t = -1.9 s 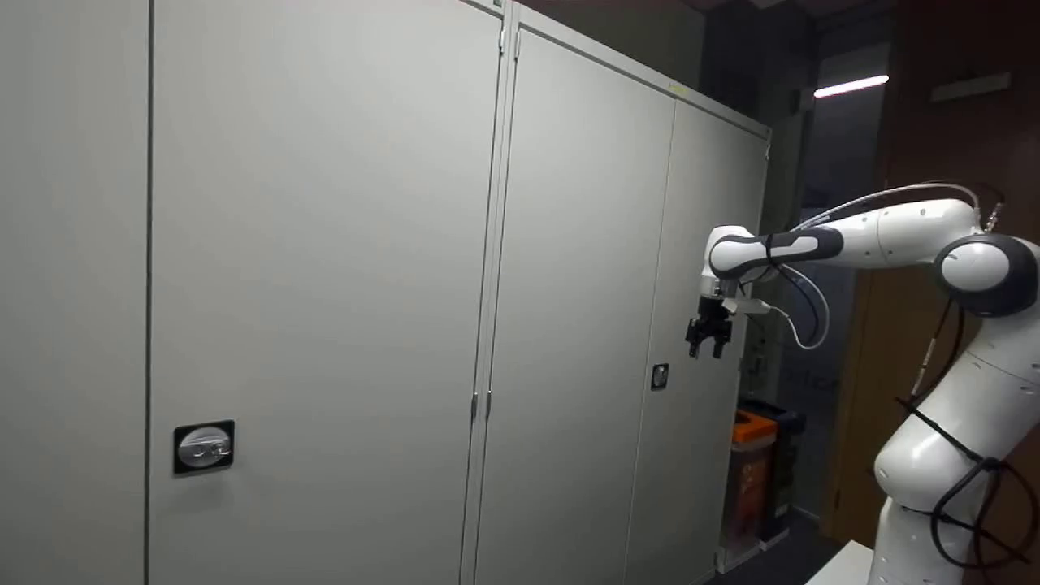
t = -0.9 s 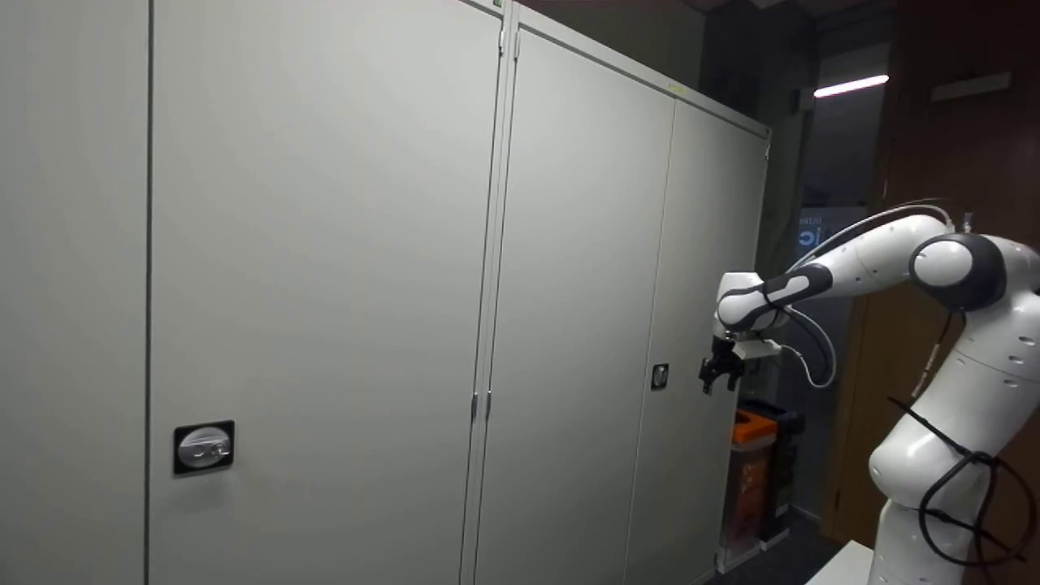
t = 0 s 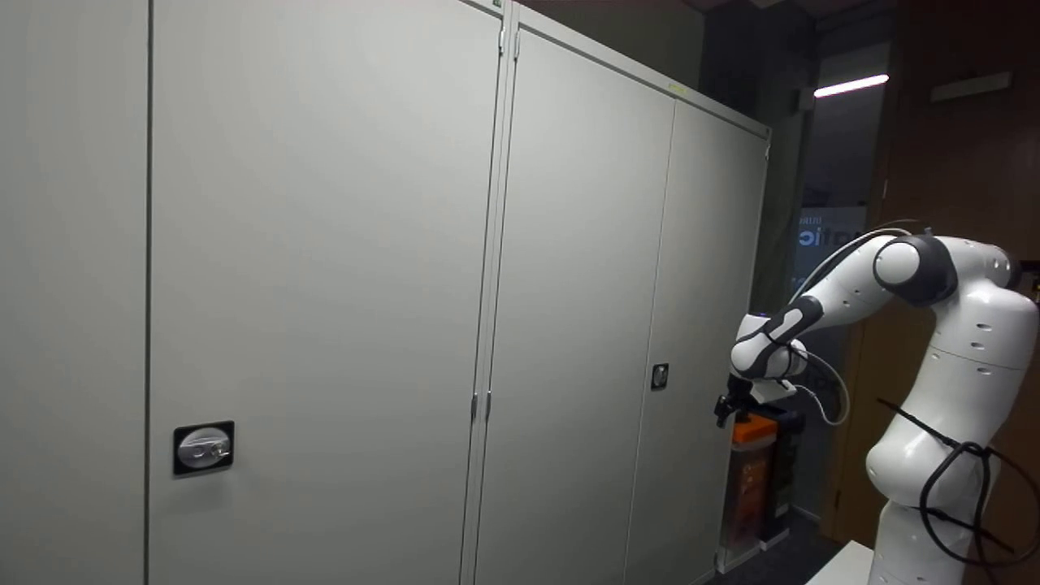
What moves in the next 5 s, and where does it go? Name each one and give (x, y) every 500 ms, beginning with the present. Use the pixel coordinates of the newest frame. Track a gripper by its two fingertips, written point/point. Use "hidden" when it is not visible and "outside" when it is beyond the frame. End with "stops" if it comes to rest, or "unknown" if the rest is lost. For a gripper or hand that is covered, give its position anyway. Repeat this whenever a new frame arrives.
gripper: (740, 420)/(720, 426) (744, 432)/(723, 439) (729, 430)/(709, 437) (718, 416)/(700, 422) (720, 409)/(701, 413) (713, 403)/(695, 406) (702, 403)/(684, 406) (692, 391)/(675, 394) stops

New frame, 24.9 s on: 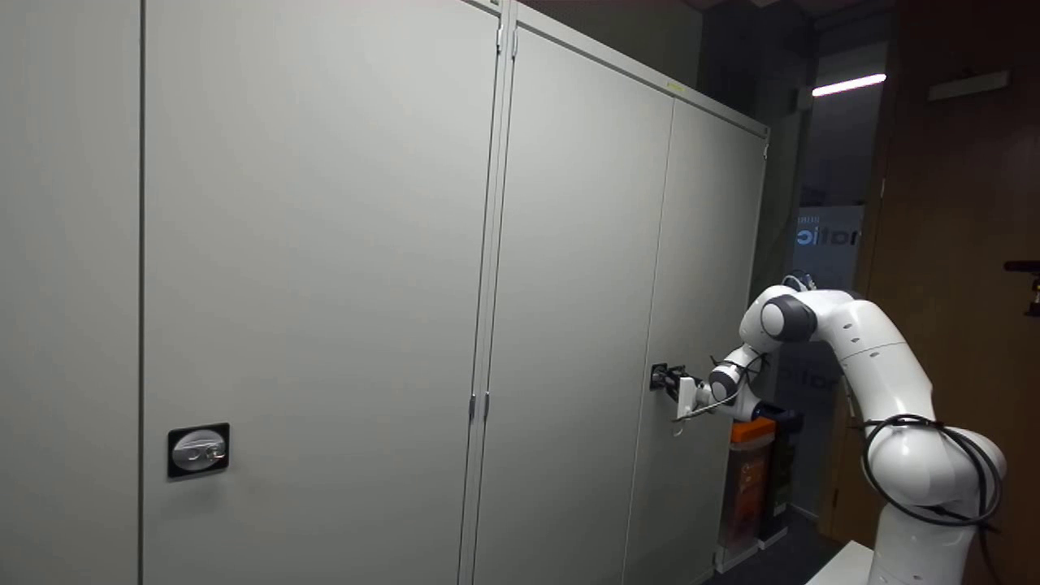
gripper: (657, 380)/(657, 373) (657, 380)/(658, 373) (656, 380)/(658, 372) (657, 380)/(658, 372) (663, 382)/(664, 374) (668, 384)/(669, 376) (670, 385)/(672, 377) (674, 386)/(675, 378) (680, 388)/(681, 380) (688, 390)/(689, 382) (694, 392)/(695, 384)

